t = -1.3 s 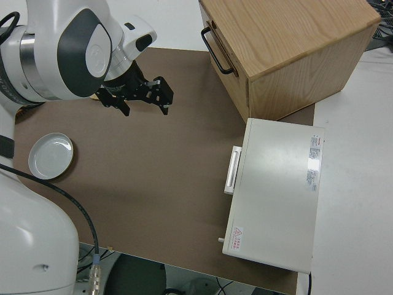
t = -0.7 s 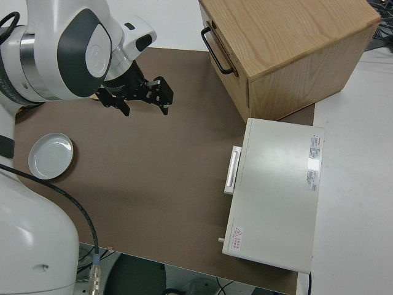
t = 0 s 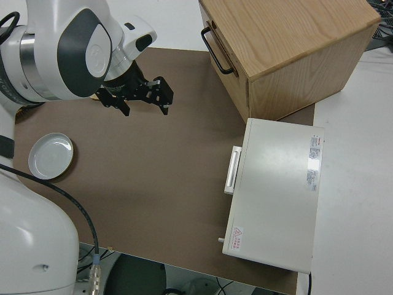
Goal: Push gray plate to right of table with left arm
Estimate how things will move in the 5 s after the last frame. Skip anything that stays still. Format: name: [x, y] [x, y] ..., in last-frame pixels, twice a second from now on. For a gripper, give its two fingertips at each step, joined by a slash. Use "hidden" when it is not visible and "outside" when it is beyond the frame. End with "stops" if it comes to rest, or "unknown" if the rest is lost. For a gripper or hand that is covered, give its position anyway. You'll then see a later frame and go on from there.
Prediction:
gray plate: [51, 156] [51, 156] [51, 156] [51, 156] [51, 156] [51, 156] [53, 156] [61, 157] [88, 163] [110, 168] [121, 172]
left gripper: outside outside outside outside [32, 159]/[13, 164] [34, 160]/[27, 163] [35, 159]/[31, 162] [41, 160]/[39, 163] [68, 168]/[65, 171] [89, 174]/[84, 177] [101, 174]/[85, 180]

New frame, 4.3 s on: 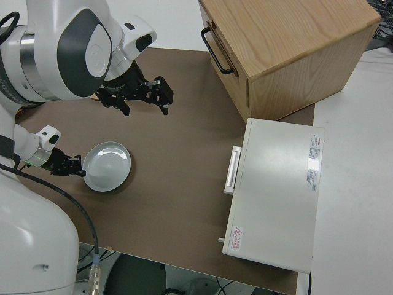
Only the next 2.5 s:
gray plate: [107, 167] [117, 171] [128, 175] stops
left gripper: [85, 174]/[83, 176] [97, 174]/[85, 179] [109, 175]/[87, 181] [56, 139]/[34, 141] outside outside

